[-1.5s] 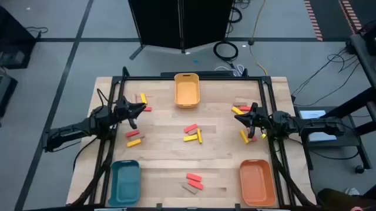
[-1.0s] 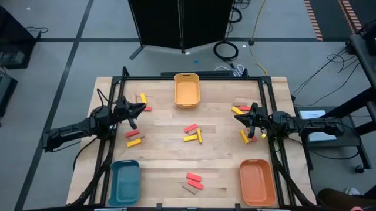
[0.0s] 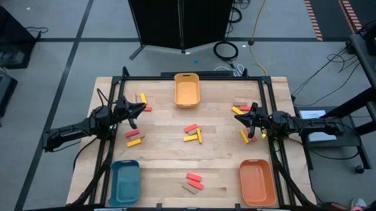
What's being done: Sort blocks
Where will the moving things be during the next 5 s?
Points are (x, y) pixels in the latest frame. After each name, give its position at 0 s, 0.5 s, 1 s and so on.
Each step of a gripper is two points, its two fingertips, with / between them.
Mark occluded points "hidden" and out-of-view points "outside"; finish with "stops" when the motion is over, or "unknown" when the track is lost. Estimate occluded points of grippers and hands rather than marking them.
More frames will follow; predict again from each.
robot's left gripper: (145, 104)/(146, 107) (145, 104)/(146, 107) (145, 104)/(146, 107) (145, 104)/(146, 107) (145, 104)/(146, 107) (145, 104)/(146, 106) (146, 108)/(147, 110) (146, 108)/(147, 110) (152, 111)/(153, 113) (154, 113)/(154, 115) (159, 112)/(160, 117)
robot's right gripper: (234, 116)/(234, 116) (234, 116)/(234, 116) (234, 116)/(234, 116) (234, 116)/(234, 116) (234, 116)/(234, 116) (237, 110)/(237, 110) (238, 106)/(238, 106) (238, 105)/(239, 104) (235, 108)/(238, 105) (235, 112)/(237, 107) (235, 113)/(239, 108)

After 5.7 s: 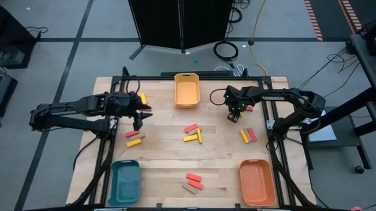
yellow block: (237, 111) (237, 111) (237, 111) (236, 109) (228, 103) (210, 92) (188, 84) (186, 88) (186, 92) stops
robot's left gripper: (151, 108)/(152, 113) (153, 107)/(154, 113) (157, 106)/(158, 112) (159, 105)/(161, 110) (161, 101)/(163, 107) (155, 101)/(159, 106) (155, 103)/(158, 108) stops
robot's right gripper: (233, 113)/(236, 108) (233, 112)/(236, 107) (235, 113)/(238, 108) (236, 113)/(237, 111) (234, 112)/(235, 110) (203, 91)/(204, 89) (184, 86)/(186, 84) (184, 86)/(187, 83) (185, 88)/(188, 83) (186, 112)/(188, 105) (185, 138)/(184, 132)

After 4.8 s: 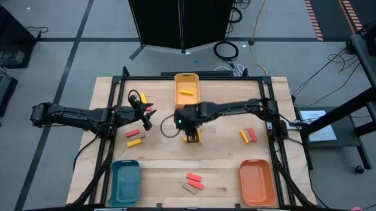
yellow block: (199, 136) (199, 136) (200, 138) (200, 139) (203, 140) (207, 141) (205, 134) (199, 121) (194, 107) (192, 88) (189, 91)
robot's right gripper: (187, 132)/(186, 125) (185, 139)/(184, 132) (194, 133)/(197, 127) (199, 133)/(203, 128) (199, 136)/(203, 131) (203, 139)/(207, 135) (207, 142)/(209, 140) (202, 134)/(203, 132) (186, 105)/(187, 103) (186, 84)/(187, 83) (191, 87)/(192, 85)

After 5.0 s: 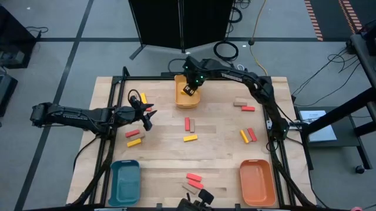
robot's left gripper: (154, 105)/(157, 110) (154, 105)/(157, 110) (154, 105)/(157, 110) (152, 111)/(155, 116) (147, 132)/(148, 137) (129, 141)/(133, 145) (127, 142)/(130, 147) (127, 142)/(129, 147) (129, 143)/(131, 148) (130, 144)/(131, 146) (133, 143)/(134, 146)
robot's right gripper: (191, 87)/(192, 85) (189, 87)/(191, 84) (188, 87)/(191, 84) (182, 91)/(183, 87) (180, 113)/(180, 108) (184, 122)/(183, 117) (171, 132)/(170, 127) (164, 140)/(162, 135) (165, 140)/(163, 135) stops

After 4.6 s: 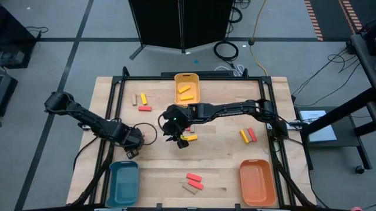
yellow block: hidden hidden (145, 130) (150, 126) (153, 125) (157, 121) (169, 109) (178, 102) (187, 95) (193, 91) (193, 91)
robot's left gripper: (130, 144)/(131, 147) (136, 142)/(136, 144) (145, 129)/(146, 132) (152, 125)/(152, 128) (153, 124)/(154, 127) (154, 122)/(155, 126) (142, 117)/(144, 123) (138, 110)/(141, 116) (140, 111)/(144, 116) (142, 111)/(146, 116) (144, 109)/(148, 114)
robot's right gripper: (166, 140)/(164, 135) (166, 137)/(164, 132) (159, 135)/(156, 128) (156, 133)/(153, 119) (155, 128)/(153, 117) (154, 124)/(154, 121) (168, 101)/(168, 99) (184, 77)/(185, 75) (184, 89)/(186, 84) (185, 90)/(188, 84) (192, 94)/(194, 86)

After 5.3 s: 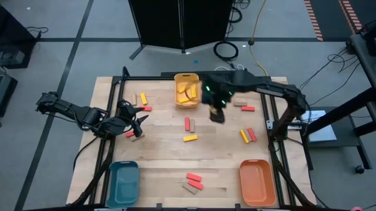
yellow block: (244, 137) (244, 137) (244, 137) (244, 137) (244, 137) (244, 137) hidden (206, 100) (194, 89) (187, 89) (186, 95)
robot's left gripper: (145, 109)/(149, 115) (146, 109)/(150, 115) (149, 103)/(152, 110) (150, 103)/(153, 109) (150, 103)/(153, 109) (150, 103)/(153, 109) (148, 102)/(151, 108) (139, 93)/(144, 97) (133, 87)/(139, 89) (134, 87)/(140, 90) (135, 89)/(140, 92)
robot's right gripper: (211, 119)/(211, 111) (238, 129)/(241, 121) (242, 131)/(248, 126) (239, 132)/(246, 127) (239, 135)/(244, 131) (241, 136)/(242, 135) (235, 135)/(236, 134) (211, 112)/(211, 112) (192, 83)/(192, 83) (185, 86)/(185, 85) (184, 89)/(186, 87)

